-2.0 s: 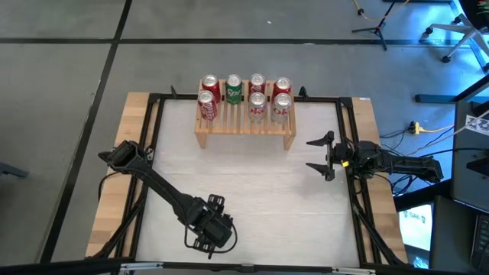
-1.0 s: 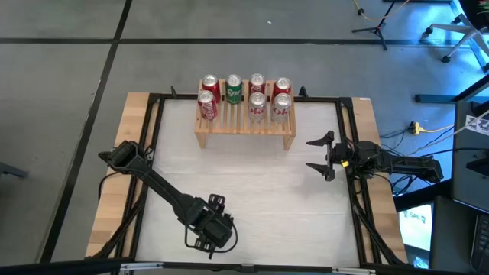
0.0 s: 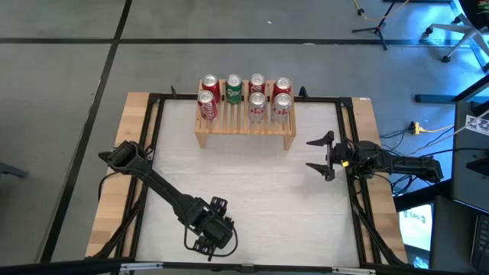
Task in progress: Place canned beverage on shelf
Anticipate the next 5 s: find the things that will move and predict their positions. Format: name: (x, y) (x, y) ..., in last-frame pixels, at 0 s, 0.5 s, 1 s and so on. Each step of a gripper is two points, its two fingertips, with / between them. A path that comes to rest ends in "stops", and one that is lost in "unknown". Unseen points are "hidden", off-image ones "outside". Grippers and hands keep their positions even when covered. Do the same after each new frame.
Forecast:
robot's left gripper: (222, 219)/(215, 239) (224, 216)/(218, 238) (224, 216)/(222, 239) (225, 216)/(226, 240) (222, 216)/(226, 238) (221, 217)/(226, 239) (221, 218)/(226, 240) (220, 218)/(227, 239) (218, 217)/(226, 237) (219, 219)/(225, 235) (220, 218)/(226, 233)

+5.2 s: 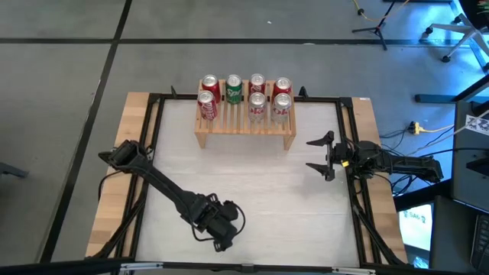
green soda can: hidden hidden (242, 186) (241, 149) (234, 118) (232, 107) stops
robot's left gripper: (223, 217)/(228, 232) (235, 207)/(238, 224) (241, 175)/(242, 192) (240, 138)/(241, 154) (232, 108)/(233, 122) (229, 98)/(230, 112) stops

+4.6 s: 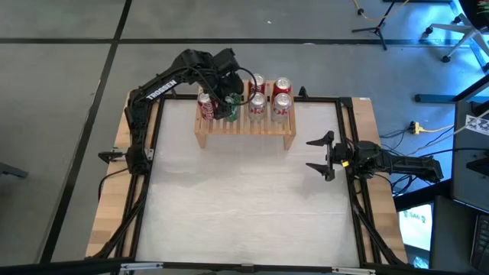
robot's left gripper: (229, 99)/(231, 113) (230, 99)/(233, 112) (232, 101)/(234, 114) (231, 99)/(233, 112) (231, 98)/(233, 112) (229, 95)/(233, 112) (230, 95)/(233, 113) (227, 93)/(231, 110) (217, 82)/(220, 102) (214, 88)/(217, 103) (212, 99)/(212, 103)

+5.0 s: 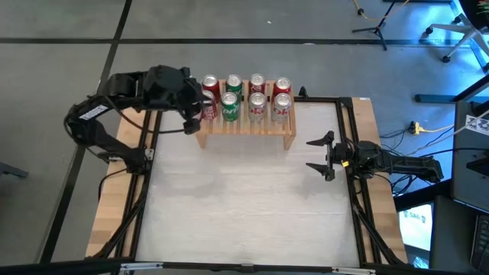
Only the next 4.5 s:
robot's left gripper: (212, 99)/(212, 103) (202, 119)/(202, 119) (195, 131)/(195, 131) (191, 139)/(191, 139) (188, 142)/(188, 142) (191, 148)/(191, 148) (193, 153)/(193, 153) stops

